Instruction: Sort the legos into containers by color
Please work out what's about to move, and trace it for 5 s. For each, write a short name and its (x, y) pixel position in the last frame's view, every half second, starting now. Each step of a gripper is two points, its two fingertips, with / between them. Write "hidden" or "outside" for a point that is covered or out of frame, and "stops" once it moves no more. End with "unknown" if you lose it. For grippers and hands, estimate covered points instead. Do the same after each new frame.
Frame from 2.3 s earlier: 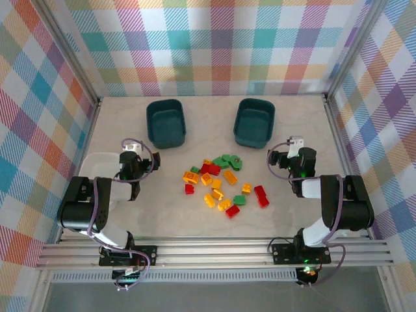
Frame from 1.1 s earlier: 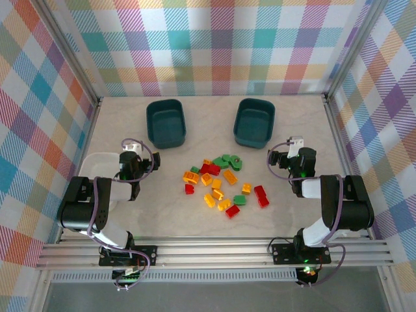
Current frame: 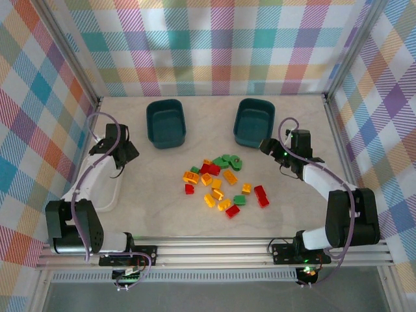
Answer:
white plastic container: (101, 181) (104, 181) (108, 183) (118, 182) (150, 153) (200, 122) (201, 127) (202, 127) stops
robot's left gripper: (110, 164)/(128, 153) (116, 175)/(127, 168) (124, 171)/(129, 168) (128, 169)/(128, 169) (161, 120)/(162, 119) (218, 109)/(218, 109) (218, 116)/(219, 116) (216, 116)/(226, 115) (192, 108)/(207, 105) (170, 128)/(186, 124) (180, 136)/(195, 131)
robot's right gripper: (263, 145)/(275, 153) (263, 146)/(275, 154) (264, 146)/(276, 155) (264, 147)/(276, 155) (265, 147)/(278, 155) (266, 148)/(279, 156) (266, 148)/(279, 156) (265, 149)/(278, 157) (266, 127)/(281, 134) (267, 132)/(273, 134) (268, 136)/(269, 137)

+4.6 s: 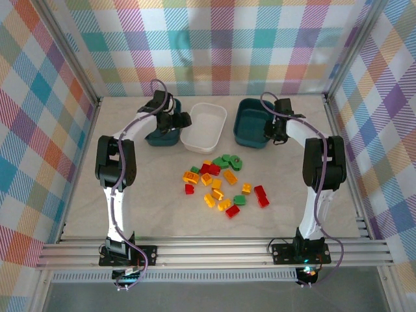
dark teal container: (254, 123) (251, 127) (247, 128) stops
red lego brick: (260, 192) (260, 192) (260, 192) (260, 192) (260, 192) (261, 191) (263, 184) hidden (245, 127) (244, 133) (243, 132)
robot's left gripper: (173, 128)/(188, 123) (182, 139)/(197, 134) (186, 137)/(203, 132) (172, 125)/(190, 119) (175, 173)/(189, 163) (178, 170)/(192, 162) (178, 171)/(192, 165) (182, 175)/(196, 166) (180, 169)/(194, 161) (181, 169)/(196, 161) (193, 172)/(210, 170)
robot's right gripper: (268, 134)/(271, 135) (266, 138)/(268, 138) (259, 137)/(263, 138) (261, 130)/(274, 133) (257, 187)/(272, 188) (258, 195)/(272, 195) (262, 187)/(267, 187) (257, 142)/(262, 143) (243, 124)/(248, 124) (239, 126)/(249, 126) (241, 162)/(255, 162)

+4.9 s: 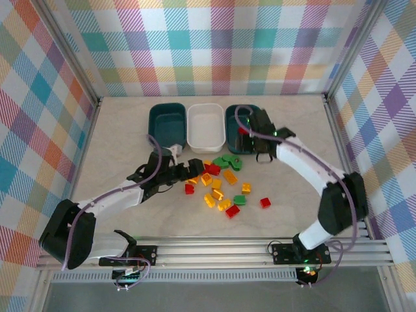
small yellow lego brick: (246, 189) (246, 189) (246, 189) hidden hidden (204, 134) (204, 138) stops
robot's left gripper: (187, 172)/(203, 166) (193, 172)/(211, 170) (190, 170)/(208, 167) (173, 163)/(188, 154) (171, 169)/(185, 158) (171, 170)/(185, 159) (171, 169)/(184, 158) (176, 169)/(190, 162) (179, 170)/(193, 163) (178, 170)/(193, 163) (155, 170)/(168, 155)
robot's right gripper: (241, 144)/(255, 145) (240, 183)/(255, 184) (244, 186)/(250, 186) (233, 154)/(240, 154) (205, 129)/(211, 128) (199, 130)/(206, 128) (205, 134)/(215, 132) (232, 193)/(248, 190) (234, 199)/(247, 197) (238, 198)/(247, 197) (207, 155)/(216, 153)

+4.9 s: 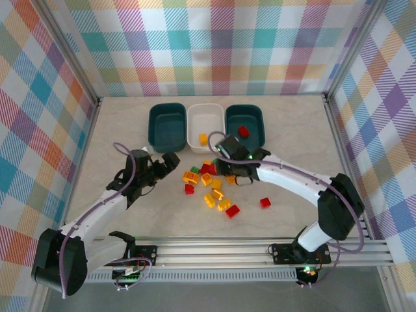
red lego brick: (265, 203) (265, 203) (265, 203) (265, 203) (265, 203) (265, 203) (265, 203) hidden hidden (255, 138) (255, 138)
robot's left gripper: (162, 171)/(177, 159) (152, 177)/(162, 160) (154, 177)/(164, 161) (153, 177)/(163, 161) (179, 181)/(195, 172) (194, 174)/(210, 168) (192, 175)/(208, 169) (179, 169)/(197, 161) (178, 178)/(194, 168) (181, 169)/(201, 161) (176, 176)/(196, 179)
robot's right gripper: (221, 167)/(230, 166) (176, 139)/(184, 136) (169, 134)/(177, 131) (170, 137)/(180, 132) (224, 158)/(240, 154) (256, 201)/(274, 201) (263, 201)/(271, 202) (254, 166)/(261, 166) (246, 134)/(257, 135) (249, 134)/(263, 136) (254, 148)/(269, 151)

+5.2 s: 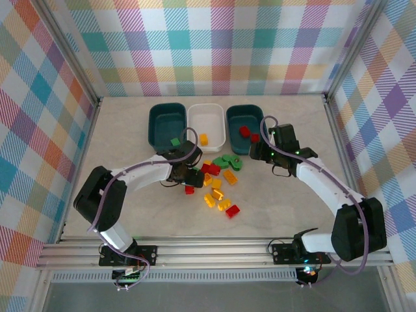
robot's left gripper: (178, 178)/(198, 182) (182, 180)/(200, 185) (185, 179)/(199, 183) (187, 177)/(200, 180) (194, 141)/(207, 142) (203, 135)/(215, 135) (197, 138)/(217, 138) (181, 165)/(197, 162) (183, 172)/(198, 173) (182, 169)/(196, 170) (183, 169)/(194, 170)

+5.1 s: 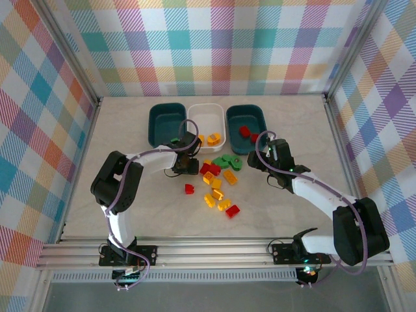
red lego brick: (233, 211) (233, 211) (233, 211) (233, 211) hidden hidden hidden hidden hidden hidden (248, 128)
robot's left gripper: (183, 169)/(193, 170) (184, 168)/(191, 169) (178, 137)/(185, 137) (164, 134)/(171, 132) (161, 136)/(176, 131) (160, 151)/(177, 139) (167, 156)/(182, 145) (167, 162)/(182, 151) (166, 162)/(181, 151) (173, 171)/(188, 161) (177, 179)/(194, 172)
robot's right gripper: (251, 156)/(265, 159) (251, 157)/(265, 160) (251, 159)/(265, 162) (252, 156)/(266, 160) (251, 155)/(266, 157) (228, 208)/(244, 201) (227, 217)/(244, 206) (226, 213)/(237, 206) (229, 206)/(238, 201) (242, 149)/(252, 149) (246, 123)/(257, 124)

